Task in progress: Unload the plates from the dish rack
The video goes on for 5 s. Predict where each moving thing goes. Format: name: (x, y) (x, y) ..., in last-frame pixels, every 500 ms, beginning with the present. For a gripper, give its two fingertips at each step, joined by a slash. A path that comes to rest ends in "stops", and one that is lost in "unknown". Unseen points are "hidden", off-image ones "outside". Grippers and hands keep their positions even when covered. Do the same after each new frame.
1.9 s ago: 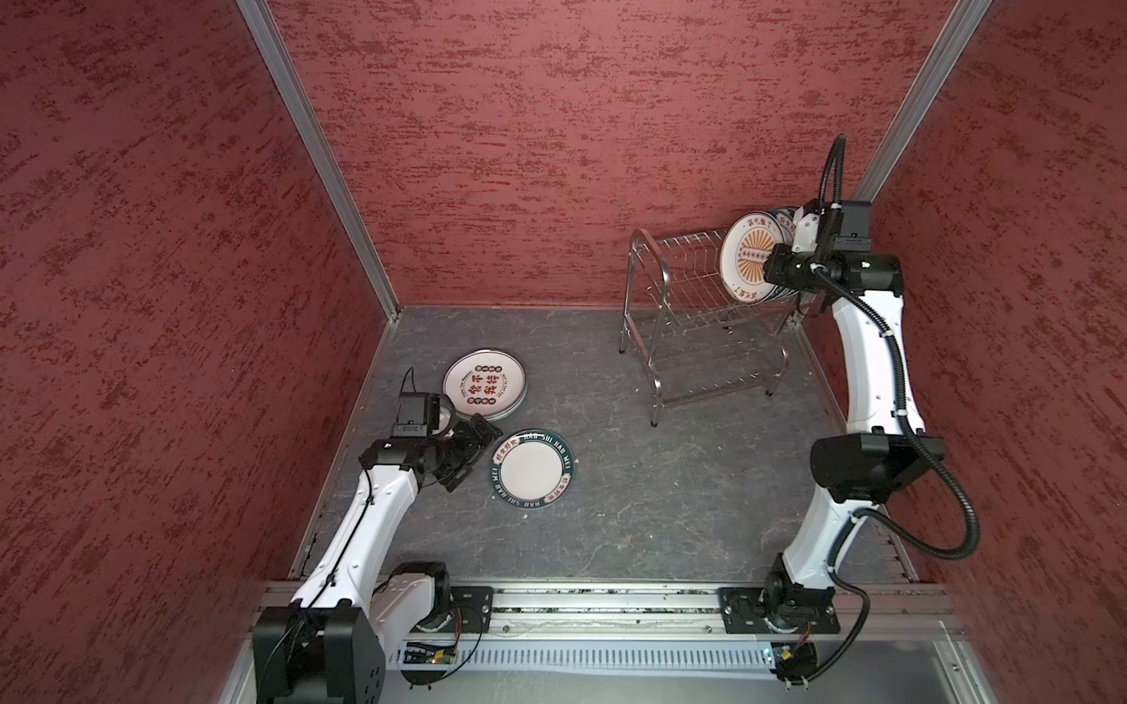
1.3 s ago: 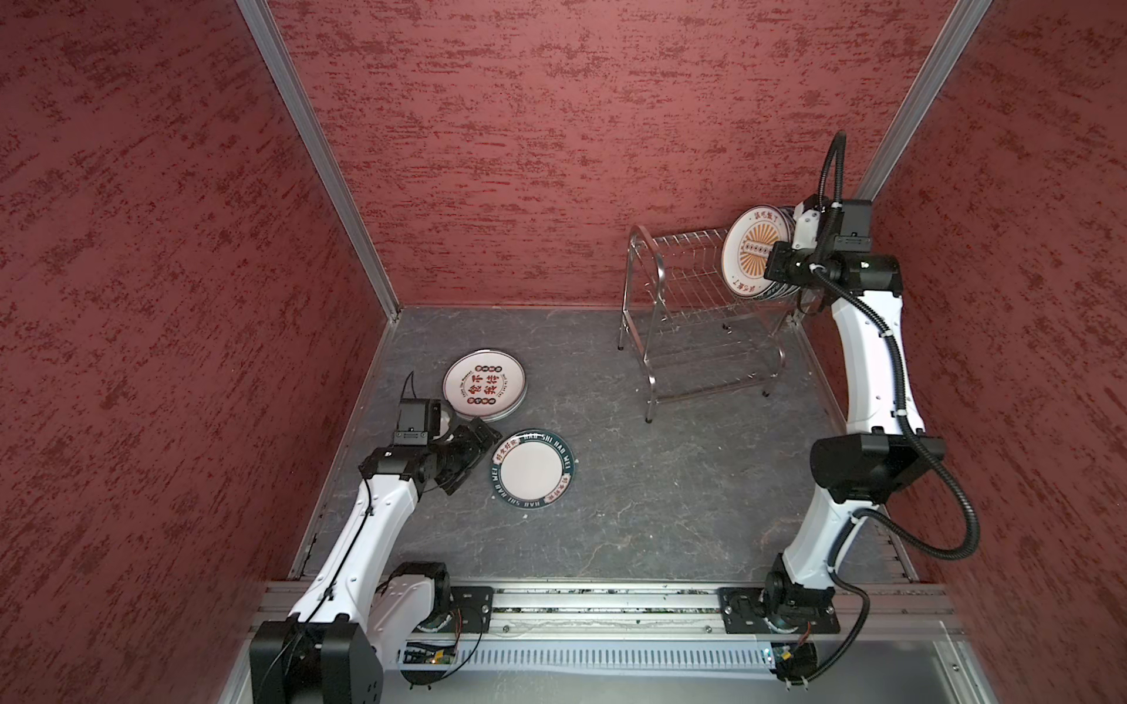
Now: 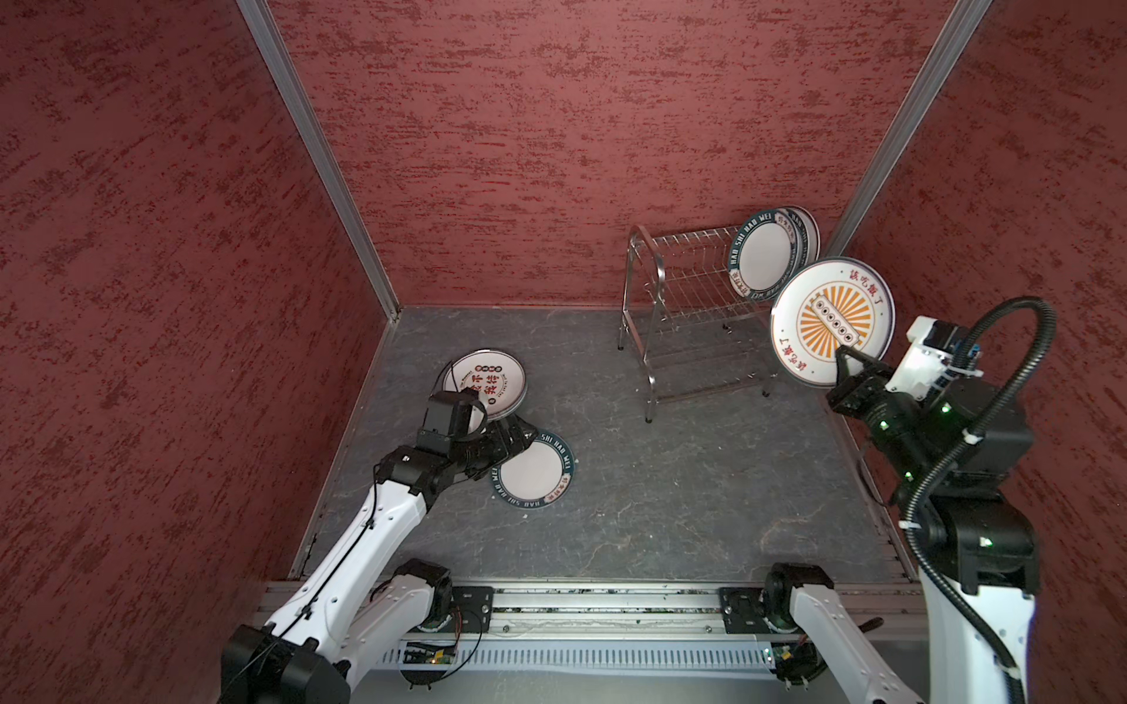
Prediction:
white plate with orange sunburst: (831, 322) (766, 378) (704, 429) (693, 424) (682, 420) (678, 415) (657, 426) (586, 424) (538, 456) (532, 464) (529, 469)
robot's left gripper: (503, 453)/(536, 432) (535, 446)/(571, 433) (555, 445)/(591, 433) (591, 439)/(621, 428) (633, 428)/(647, 422) (643, 424)/(646, 423) (637, 431)/(639, 430) (557, 437)/(559, 435) (512, 471)/(514, 469) (507, 478)/(508, 476) (505, 481)/(509, 477)
robot's right gripper: (840, 348)/(844, 349) (774, 429)/(776, 430) (719, 443)/(720, 444) (704, 434)/(706, 435) (697, 429)/(697, 430) (690, 429)/(692, 432) (684, 423)/(694, 438) (699, 401)/(726, 422) (710, 407)/(744, 430) stops

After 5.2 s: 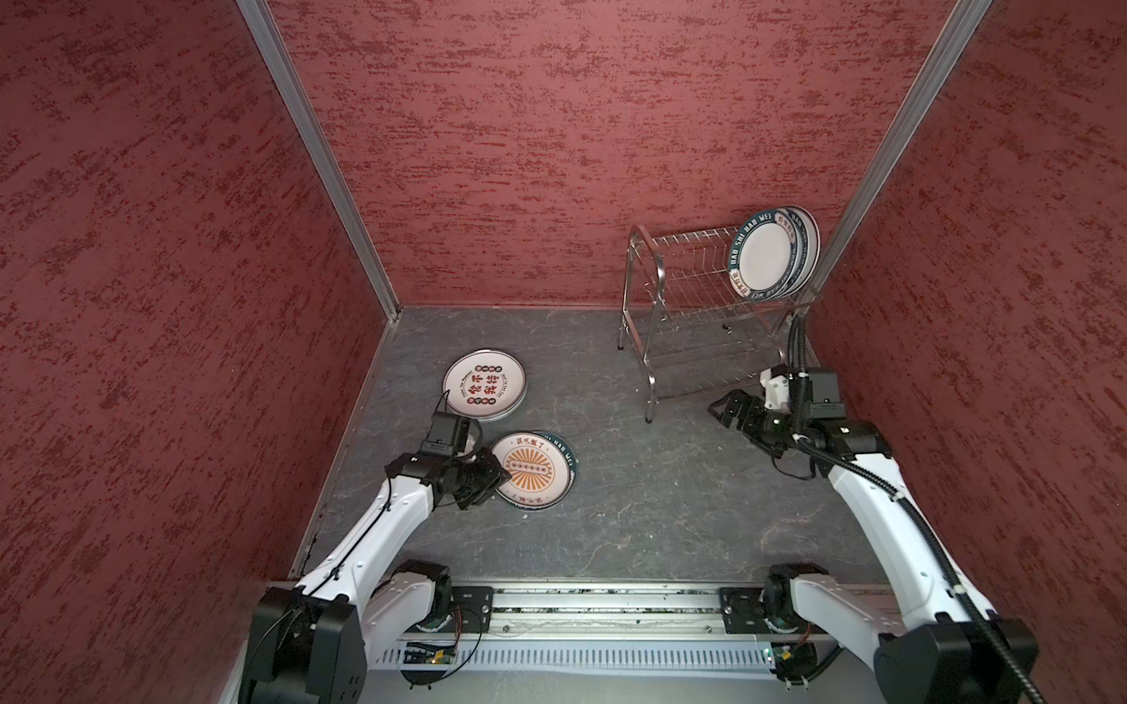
robot's left gripper: (501, 486)/(510, 476) (493, 495)/(511, 478) (495, 492)/(516, 473) (483, 471)/(516, 442) (472, 460)/(505, 430) (474, 459)/(506, 428) stops
robot's right gripper: (709, 409)/(743, 431) (707, 408)/(740, 430) (706, 411)/(740, 432) (721, 386)/(759, 403) (764, 280)/(814, 294) (757, 247)/(805, 262) (764, 245)/(813, 259) (760, 246)/(807, 260) (756, 249)/(800, 261) (758, 265)/(783, 271) (762, 266)/(782, 270)

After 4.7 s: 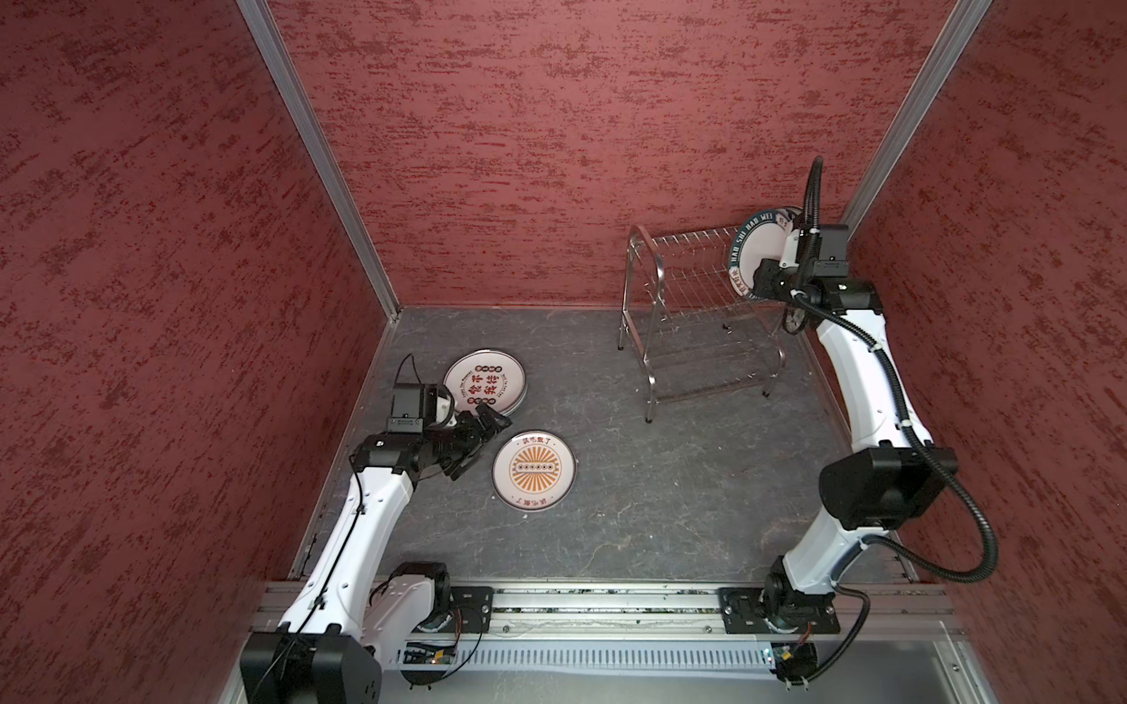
white plate with green rim: (763, 255) (759, 255) (755, 255) (755, 252) (758, 245) (772, 227) (815, 233) (824, 316) (754, 407) (690, 433) (678, 423)
robot's left gripper: (481, 453)/(510, 423) (482, 455)/(510, 424) (482, 458)/(510, 427) (482, 459)/(510, 427) (474, 462)/(502, 431) (475, 462)/(504, 432) (482, 455)/(512, 428) (513, 446)/(546, 426) (535, 444)/(570, 428) (559, 446)/(592, 432) (598, 435)/(628, 422)
robot's right gripper: (758, 273)/(779, 277) (765, 262)/(781, 265) (768, 259)/(776, 260) (771, 259)/(775, 259) (772, 256)/(775, 256) (788, 237)/(791, 237) (843, 236)/(847, 236) (851, 336)/(855, 337) (766, 427)/(769, 428) (709, 438)/(711, 440) (698, 431)/(699, 433)

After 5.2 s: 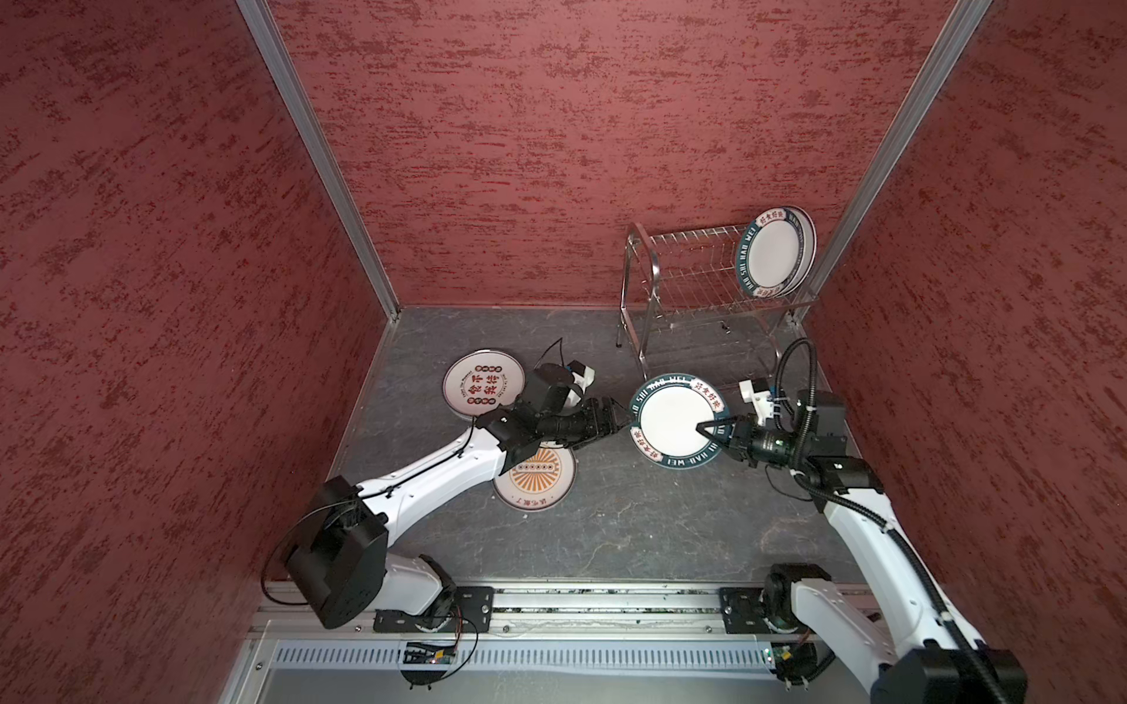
white plate with green rim: (678, 421) (674, 421) (670, 421) (666, 426) (588, 419) (530, 454) (530, 463) stops
robot's left gripper: (608, 430)/(635, 418) (632, 427)/(647, 420) (637, 429)/(641, 427) (634, 431)/(636, 430) (559, 432)/(561, 430) (506, 469)/(508, 467) (504, 477)/(506, 475) (505, 476)/(509, 472) (497, 486)/(513, 471) stops
robot's right gripper: (696, 427)/(697, 429) (690, 427)/(691, 428) (688, 427)/(688, 428) (683, 425)/(688, 436) (699, 407)/(721, 424) (721, 416)/(758, 437) (717, 418)/(753, 439) (713, 417)/(748, 438) stops

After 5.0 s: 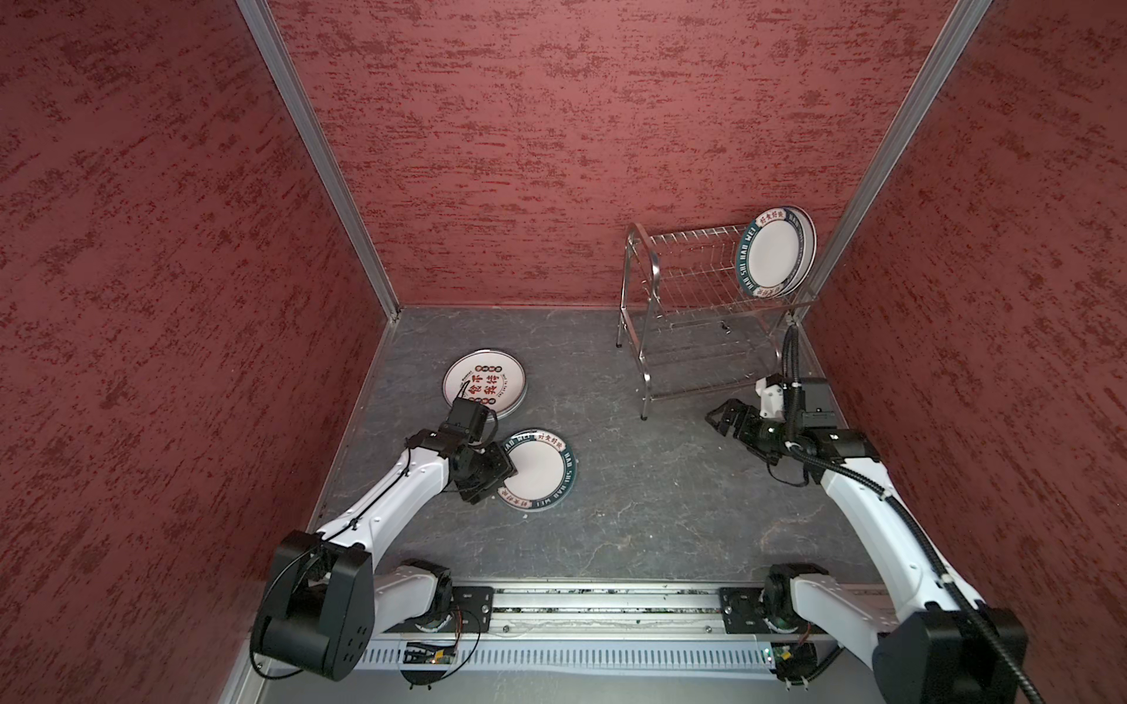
white plate with green rim: (771, 253) (771, 253) (771, 253) (771, 253) (771, 253) (771, 253) (770, 253) (772, 250) (785, 233) (797, 216) (815, 240)
robot's left gripper: (493, 490)/(516, 472) (483, 489)/(520, 462) (478, 467)/(516, 439) (473, 469)/(510, 440) (473, 467)/(510, 439) (476, 470)/(511, 441) (476, 468)/(511, 438) (467, 467)/(501, 436) (469, 470)/(502, 439) (467, 467)/(500, 437) (480, 460)/(512, 432)
robot's right gripper: (707, 417)/(740, 438) (710, 416)/(745, 435) (765, 297)/(813, 314) (763, 250)/(810, 268) (766, 253)/(812, 270) (764, 253)/(803, 266) (769, 255)/(791, 261) (773, 258)/(784, 261) (774, 257)/(779, 258) (788, 241)/(793, 242) (841, 229)/(847, 230)

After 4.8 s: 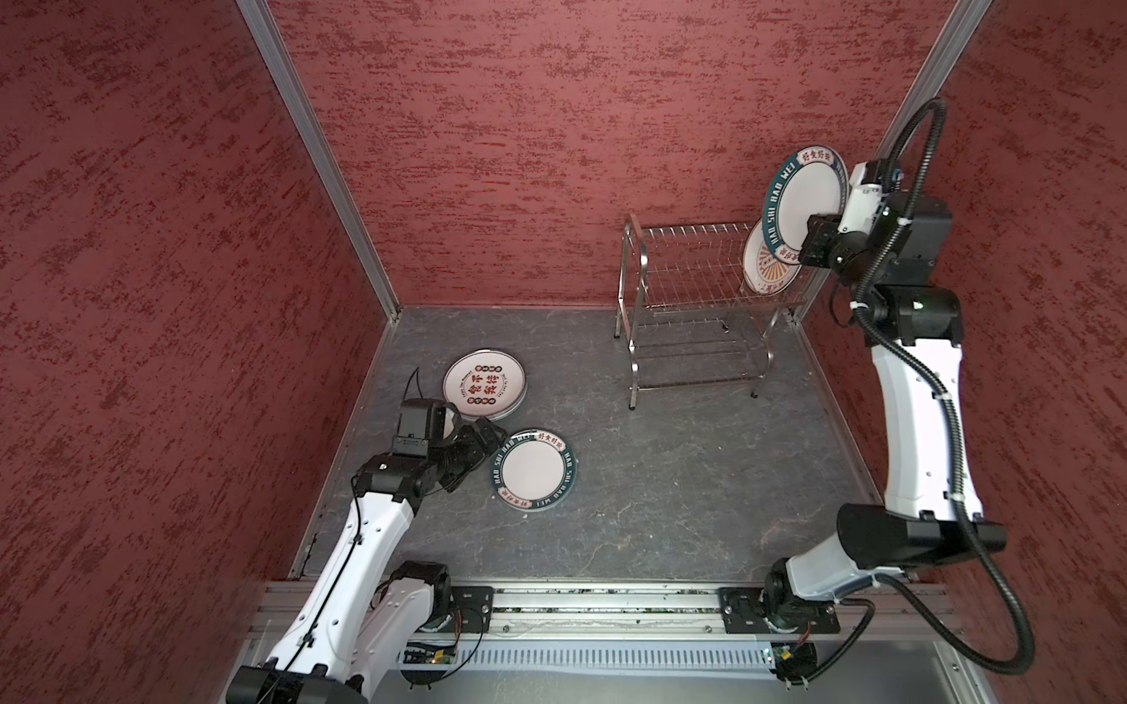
white plate with green rim: (805, 206) (831, 291) (791, 377) (727, 417) (695, 412) (668, 408) (651, 410) (645, 412) (639, 414) (604, 429) (566, 446)
robot's left gripper: (473, 463)/(506, 434) (495, 450)/(527, 426) (529, 443)/(564, 427) (558, 440)/(594, 426) (588, 436)/(620, 423) (608, 425)/(635, 412) (617, 418)/(628, 411) (615, 419)/(620, 416) (616, 421)/(618, 420) (569, 424)/(571, 423) (515, 461)/(517, 459)
robot's right gripper: (815, 219)/(821, 220) (861, 292)/(868, 293) (797, 401)/(802, 403) (723, 434)/(726, 436) (699, 421)/(700, 423) (674, 415)/(675, 417) (657, 416)/(658, 418) (647, 415)/(649, 419) (644, 411)/(650, 423) (648, 397)/(667, 415) (678, 407)/(714, 425)

